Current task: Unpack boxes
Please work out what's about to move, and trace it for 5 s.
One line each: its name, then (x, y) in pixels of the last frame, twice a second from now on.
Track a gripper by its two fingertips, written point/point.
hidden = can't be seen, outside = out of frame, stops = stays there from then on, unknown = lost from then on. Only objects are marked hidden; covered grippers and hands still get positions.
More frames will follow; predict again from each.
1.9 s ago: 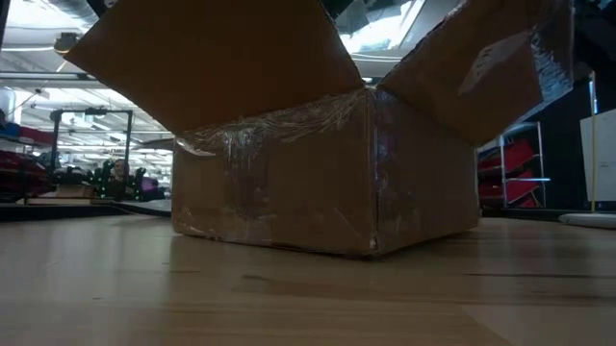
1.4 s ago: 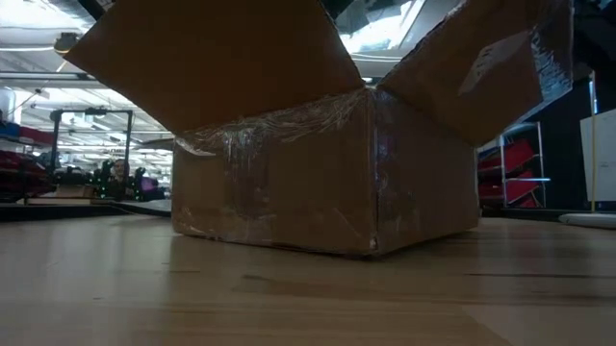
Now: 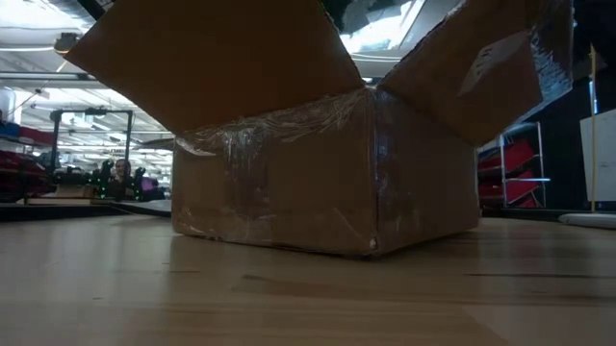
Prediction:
right gripper: outside outside (322, 43)/(322, 29) (315, 36)/(315, 20) (309, 22)/(309, 7) (316, 41)/(312, 20) (368, 73)/(377, 66) (408, 84)/(426, 81) (415, 85)/(435, 80) (410, 90)/(429, 85) (398, 99)/(415, 97)

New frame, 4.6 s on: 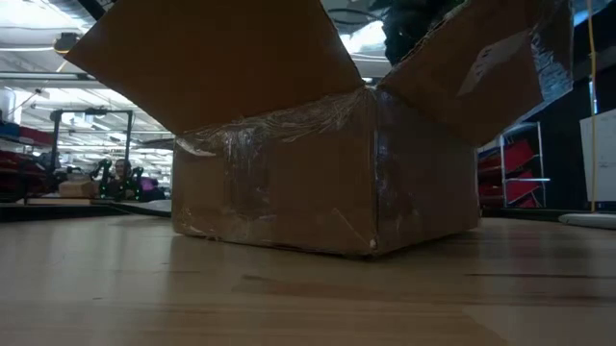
brown cardboard box: (321, 135) (321, 135) (320, 135) (320, 136) (320, 136) (320, 136) (320, 136) (315, 124) (292, 117) (313, 111) (322, 104)
right gripper: (409, 91)/(428, 86) (396, 101)/(412, 99) (383, 111)/(396, 112) (371, 108)/(383, 110) (372, 108)/(383, 110) (370, 115)/(379, 117) (361, 125)/(368, 127) (357, 92)/(363, 94) (345, 48)/(350, 47) (342, 27)/(347, 23) (339, 4)/(345, 1)

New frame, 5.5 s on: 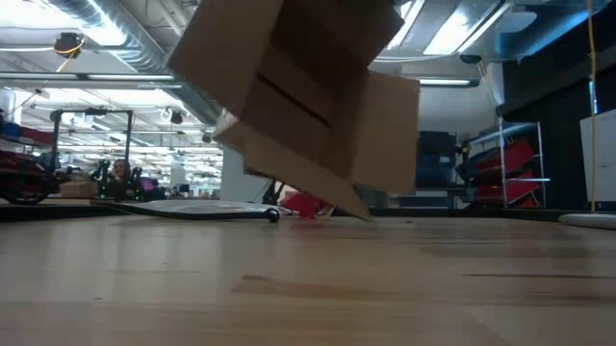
brown cardboard box: (303, 96) (294, 71) (296, 68) (289, 73) (280, 83) (269, 91) (268, 90) (268, 86) (268, 82) (272, 84) (274, 86)
left gripper: outside outside outside (251, 72)/(261, 62) (234, 138)/(243, 124) (222, 167)/(232, 149) (217, 166)/(224, 149) (212, 163)/(218, 151) (208, 159)/(213, 152) (216, 159)/(220, 152) (215, 167)/(219, 161)

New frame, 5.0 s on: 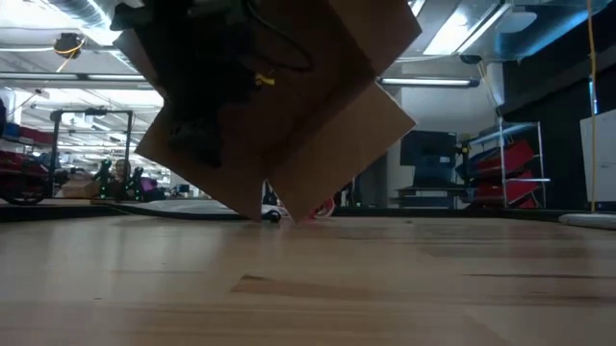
brown cardboard box: (274, 86) (269, 93) (268, 95) (262, 84) (264, 83) (264, 83) (279, 76) (294, 76) (294, 82) (294, 87) (274, 45)
black box cutter: (272, 215) (266, 217) (265, 218) (266, 220) (258, 219) (241, 218) stops
left gripper: (215, 167)/(219, 161) (206, 177)/(212, 171) (203, 177)/(209, 171) (203, 153)/(209, 148) (201, 152)/(207, 146) (198, 152)/(204, 146) (219, 149)/(225, 143) (236, 149)/(242, 143) (235, 144)/(242, 138) (235, 138)/(242, 133) (223, 39)/(232, 34)
right gripper: outside (360, 4)/(366, 1) (364, 11)/(369, 7) (356, 2)/(362, 0) outside (367, 5)/(373, 2) (373, 9)/(378, 5) (383, 18)/(387, 14) (385, 22)/(389, 18) (387, 26)/(391, 21) (373, 8)/(379, 4)

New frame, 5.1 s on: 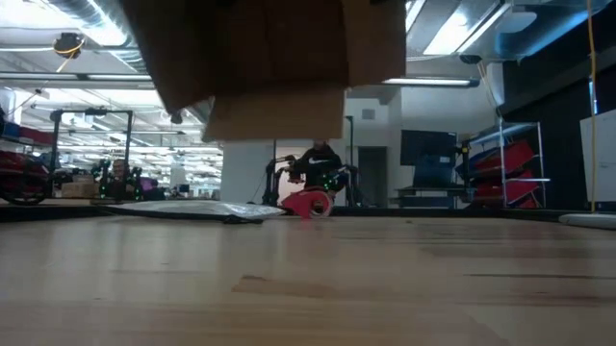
brown cardboard box: (269, 34) (269, 53) (307, 79) (333, 95) (305, 72) (363, 36) (412, 43) (419, 52) (432, 53) (346, 107) (328, 104)
black box cutter: (243, 219) (243, 219) (232, 219) (215, 219) (211, 219) stops
left gripper: (219, 14)/(229, 10) outside outside outside outside (212, 86)/(227, 76) (250, 140)/(266, 131) (250, 103)/(266, 90) (246, 50)/(260, 31) (234, 21)/(249, 4) (239, 20)/(250, 1)
right gripper: (370, 3)/(375, 0) (366, 10)/(372, 6) (368, 12)/(374, 8) (372, 13)/(377, 10) outside outside outside outside outside outside (372, 38)/(377, 36)

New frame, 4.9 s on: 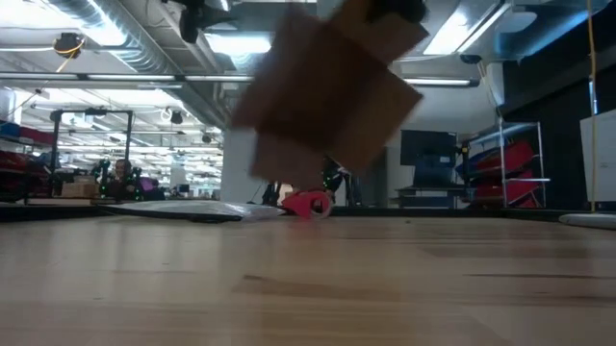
brown cardboard box: (327, 93) (332, 146) (339, 139) (344, 140) (338, 175) (340, 189) (341, 191) (344, 188) stops
left gripper: (237, 18)/(248, 0) (245, 26)/(256, 3) (260, 84)/(276, 68) (273, 132)/(294, 123) (283, 144)/(303, 137) (292, 147)/(311, 140) (290, 145)/(309, 137) (313, 97)/(324, 75) (301, 82)/(312, 66) (258, 126)/(266, 118) (223, 154)/(234, 147)
right gripper: (366, 21)/(371, 17) (398, 106)/(402, 109) (420, 91)/(425, 95) (438, 81)/(451, 81) (436, 88)/(486, 70) (399, 102)/(432, 93) (394, 112)/(410, 111) (402, 102)/(412, 99) (421, 99)/(427, 98) (454, 104)/(460, 105) (493, 116)/(500, 117)

